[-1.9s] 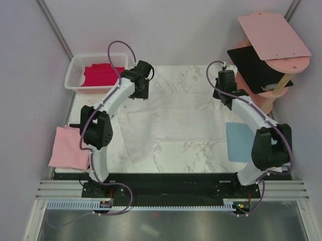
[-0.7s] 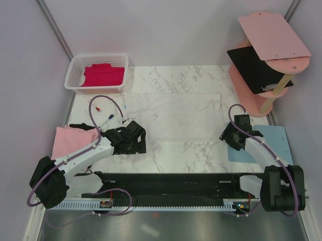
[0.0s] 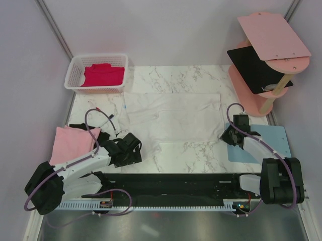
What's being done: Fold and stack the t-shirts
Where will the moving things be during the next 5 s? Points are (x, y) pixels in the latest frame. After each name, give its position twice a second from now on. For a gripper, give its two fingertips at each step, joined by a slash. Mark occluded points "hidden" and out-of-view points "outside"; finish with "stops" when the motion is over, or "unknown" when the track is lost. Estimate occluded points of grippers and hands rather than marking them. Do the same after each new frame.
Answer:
white t-shirt: (171, 122) (171, 122) (171, 122) (173, 119) (173, 113) (173, 111) (174, 109) (175, 109) stops
robot's left gripper: (124, 163)/(139, 160) (129, 161)/(142, 157) (139, 156)/(139, 156) (137, 136)/(137, 136) (130, 118)/(130, 118) (133, 108)/(133, 108) (133, 98)/(134, 98) (129, 101)/(144, 97) (146, 112)/(157, 110) (158, 112)/(158, 112) (157, 91)/(167, 89)
robot's right gripper: (221, 138)/(221, 138) (219, 137)/(219, 137) (219, 137)/(219, 137) (220, 123)/(220, 123) (220, 113)/(220, 113) (219, 112)/(219, 112) (217, 109)/(220, 111) (214, 97)/(227, 104) (213, 98)/(226, 105) (212, 98)/(226, 105) (211, 101)/(224, 107)

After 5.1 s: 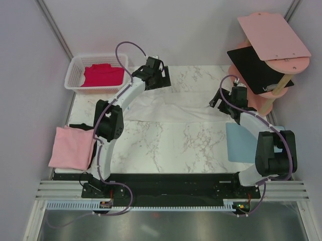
white t-shirt: (176, 106) (176, 106) (176, 106) (176, 107) (176, 110) (181, 115) (184, 118) (184, 118) (184, 118) (193, 114) (193, 115)
robot's left gripper: (155, 88)/(170, 85) (148, 108)/(148, 108) (140, 117)/(140, 117) (140, 121)/(140, 121) (137, 119)/(137, 119) (145, 100)/(145, 100) (142, 95)/(142, 95) (148, 126)/(148, 126) (174, 132)/(174, 132) (181, 138)/(181, 138) (176, 136)/(176, 136)
robot's right gripper: (211, 103)/(224, 108) (209, 100)/(209, 100) (208, 99)/(208, 99) (211, 100)/(211, 100) (213, 107)/(213, 107) (207, 130)/(207, 130) (195, 116)/(195, 116) (168, 89)/(168, 89) (169, 92)/(169, 92) (191, 86)/(191, 86) (193, 87)/(193, 87)

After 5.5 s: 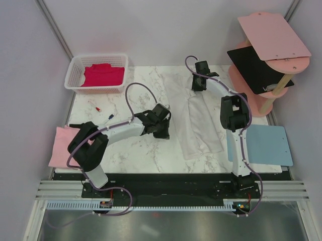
white t-shirt: (194, 116) (194, 116) (190, 117) (186, 120) (185, 120) (185, 120) (185, 119) (184, 118) (184, 116) (183, 108) (183, 105)
robot's left gripper: (169, 138)/(169, 138) (190, 150)/(190, 150) (177, 153)/(177, 153) (169, 158)/(169, 158) (161, 154)/(174, 157) (150, 161)/(163, 162) (161, 159)/(172, 159) (172, 158)/(172, 158) (171, 146)/(171, 146) (168, 125)/(168, 125) (170, 114)/(170, 114)
robot's right gripper: (195, 90)/(195, 90) (195, 90)/(195, 90) (195, 92)/(195, 92) (193, 86)/(207, 87) (199, 120)/(213, 122) (201, 142)/(210, 145) (200, 153)/(206, 156) (204, 161)/(204, 161) (204, 144)/(204, 144) (203, 121)/(203, 121) (199, 111)/(199, 111)

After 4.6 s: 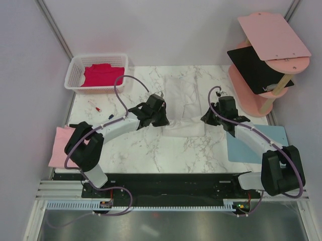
white t-shirt: (183, 107) (183, 105) (183, 104) (183, 104) (182, 107) (181, 110) (180, 109) (180, 101) (181, 97) (180, 90) (180, 90)
robot's left gripper: (169, 123)/(169, 123) (170, 113)/(171, 113) (158, 106)/(172, 104) (156, 128)/(168, 125) (166, 130)/(166, 130) (167, 135)/(167, 135) (168, 131)/(168, 131) (165, 100)/(165, 100) (168, 87)/(168, 87) (159, 87)/(170, 82) (163, 105)/(173, 101)
robot's right gripper: (202, 119)/(202, 119) (199, 109)/(199, 109) (197, 95)/(211, 99) (199, 122)/(212, 126) (195, 127)/(197, 128) (196, 133)/(196, 133) (195, 129)/(195, 129) (192, 100)/(192, 100) (192, 87)/(192, 87) (188, 74)/(200, 79) (195, 83)/(208, 88)

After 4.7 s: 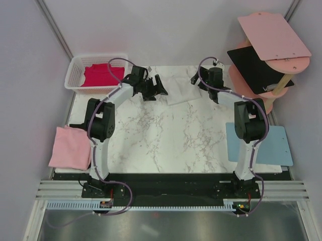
white t-shirt: (180, 90) (180, 90) (178, 94) (174, 113) (172, 121) (172, 121) (172, 120) (170, 116) (170, 112) stops
robot's left gripper: (157, 99)/(168, 94) (167, 106)/(176, 103) (171, 106)/(171, 106) (161, 132)/(161, 132) (146, 134)/(159, 132) (149, 115)/(160, 113) (154, 111)/(154, 111) (152, 106)/(152, 106) (144, 103)/(157, 100) (149, 97)/(149, 97) (153, 109)/(153, 109)
robot's right gripper: (192, 79)/(205, 84) (195, 90)/(208, 95) (196, 96)/(209, 100) (198, 104)/(212, 107) (185, 116)/(196, 116) (185, 116)/(190, 116) (186, 111)/(186, 111) (186, 104)/(186, 104) (183, 99)/(193, 102) (186, 92)/(186, 92) (179, 99)/(179, 99)

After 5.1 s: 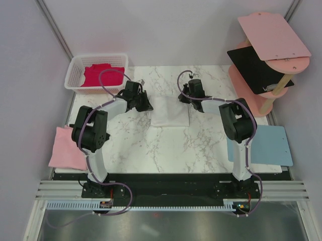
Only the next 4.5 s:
folded pink t-shirt: (71, 148) (71, 148) (71, 148) (72, 147) (94, 144) (119, 135) stops
folded black t-shirt: (80, 144) (80, 144) (80, 144) (80, 144) (100, 141) (122, 132) stops
robot's left gripper: (153, 109)/(153, 109) (115, 121)/(130, 117) (95, 140)/(110, 139) (99, 143)/(99, 143) (118, 137)/(118, 137) (135, 121)/(141, 120) (138, 113)/(152, 111) (145, 113)/(158, 109) (158, 111)/(158, 111) (156, 109)/(156, 109)
robot's right gripper: (179, 97)/(179, 97) (179, 88)/(182, 88) (188, 94)/(192, 95) (187, 93)/(191, 94) (185, 95)/(194, 98) (186, 95)/(196, 99) (187, 97)/(197, 100) (188, 100)/(198, 103) (189, 100)/(201, 104) (190, 101)/(202, 105)

